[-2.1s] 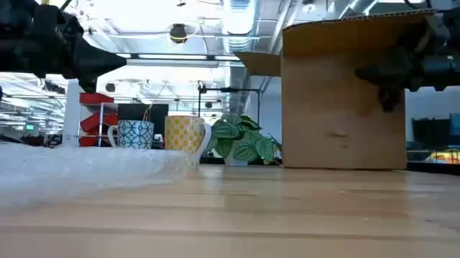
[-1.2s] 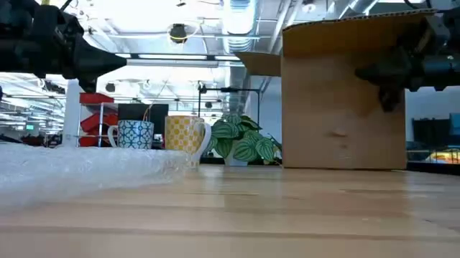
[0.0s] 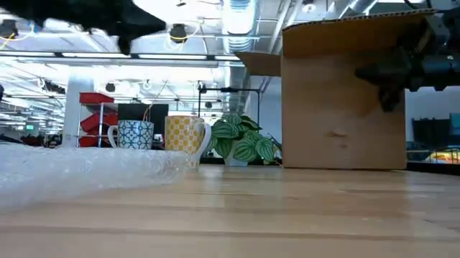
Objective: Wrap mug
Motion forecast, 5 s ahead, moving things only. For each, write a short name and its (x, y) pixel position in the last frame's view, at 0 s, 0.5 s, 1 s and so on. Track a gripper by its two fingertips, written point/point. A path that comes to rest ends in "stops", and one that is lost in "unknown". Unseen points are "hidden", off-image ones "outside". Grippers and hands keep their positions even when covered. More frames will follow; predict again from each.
yellow patterned mug: (185, 142) (185, 142) (194, 134) (203, 127) (257, 127) (340, 133) (372, 138) (376, 137) stops
left gripper: (166, 25)/(162, 28) (189, 97)/(186, 93) (193, 103)/(191, 99) (197, 109)/(196, 105) (252, 112)/(250, 108) (341, 114)/(338, 109) (392, 105)/(376, 102) (372, 43)/(357, 53) (294, 17)/(282, 26) (216, 4)/(207, 9) (196, 6)/(188, 11)

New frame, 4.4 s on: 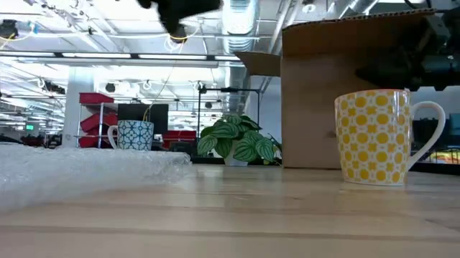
yellow patterned mug: (377, 137) (377, 137) (377, 137) (377, 137) (377, 137) (422, 134) hidden hidden hidden hidden hidden
left gripper: (220, 4)/(211, 9) (200, 6)/(192, 11) (180, 8)/(173, 13) (172, 10)/(165, 14) (172, 14)/(165, 18) (171, 15)/(164, 19) (169, 17)/(162, 21) (169, 17)/(162, 21) (164, 33)/(152, 10) (112, 86)/(106, 77) (78, 133)/(79, 128)
right gripper: (355, 72)/(357, 75) outside outside (373, 54)/(367, 52) (383, 102)/(370, 98) (436, 114)/(432, 111) outside outside outside (261, 102)/(258, 98) (275, 105)/(270, 100)

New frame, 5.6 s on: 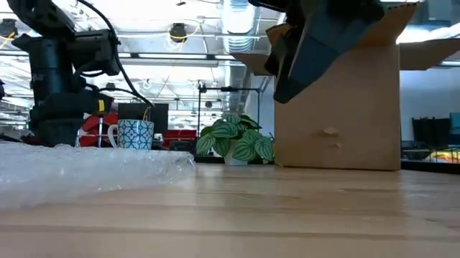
clear bubble wrap sheet: (81, 171) (83, 171) (105, 118) (114, 99) (139, 95) (122, 102) (119, 126) (119, 155) (120, 161) (121, 156) (133, 138)
left gripper: (57, 163)/(63, 161) (68, 155)/(70, 153) (108, 47)/(112, 45) outside outside outside outside outside outside outside outside
right gripper: (281, 103)/(275, 98) (277, 105)/(272, 100) (277, 105)/(272, 100) (312, 97)/(305, 93) (340, 32)/(335, 29) (358, 32)/(354, 29) outside (105, 109)/(119, 117) (106, 110)/(118, 116) (109, 113)/(115, 114) (117, 97)/(121, 96)

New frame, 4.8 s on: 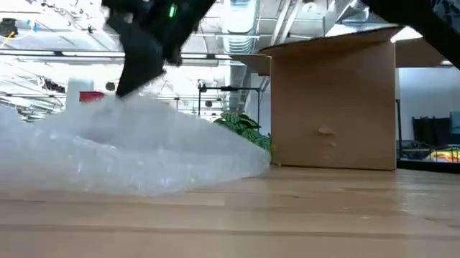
clear bubble wrap sheet: (124, 149) (147, 122) (172, 108) (198, 118) (201, 116) (171, 86) (178, 91) (241, 115) (246, 125) (246, 125) (244, 120)
left gripper: outside outside outside outside (29, 115)/(90, 104) outside outside outside (47, 41)/(82, 49) (0, 136)/(36, 125) (40, 115)/(61, 111)

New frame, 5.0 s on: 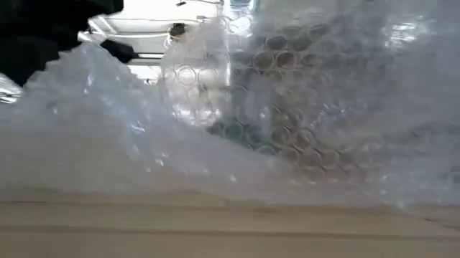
clear bubble wrap sheet: (244, 120) (199, 145) (190, 161) (211, 179) (218, 185) (222, 187) (222, 189) (221, 190) (219, 191) (222, 192) (226, 190)
right gripper: outside (433, 179)/(424, 176) (442, 184)/(433, 180) (434, 185)/(423, 181) (413, 159)/(401, 154) (391, 126)/(376, 121) (370, 111)/(354, 107) (349, 107)/(333, 104) (328, 103)/(313, 102) (329, 112)/(313, 111) (326, 111)/(311, 110)

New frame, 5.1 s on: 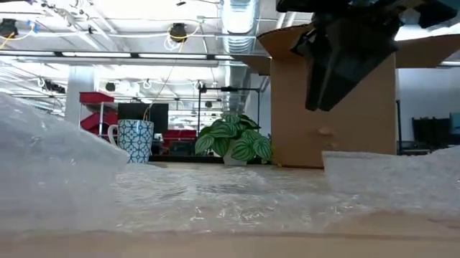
clear bubble wrap sheet: (226, 190) (226, 190) (226, 190) (226, 190) (226, 190) (224, 192) (228, 196) (230, 198) (232, 194) (236, 187) (237, 184)
left gripper: outside outside outside outside outside (54, 185)/(66, 179) (31, 139)/(38, 135) (69, 141)/(81, 137) (119, 151)/(135, 148) (135, 132)/(145, 129) (124, 124)/(133, 120)
right gripper: (326, 110)/(310, 110) (320, 113)/(306, 112) (315, 114)/(302, 114) (312, 113)/(299, 113) (299, 121)/(288, 120) (271, 145)/(267, 141) (296, 167)/(292, 164) (319, 176)/(315, 173) (314, 162)/(310, 159) (289, 137)/(285, 135) (248, 129)/(244, 125)

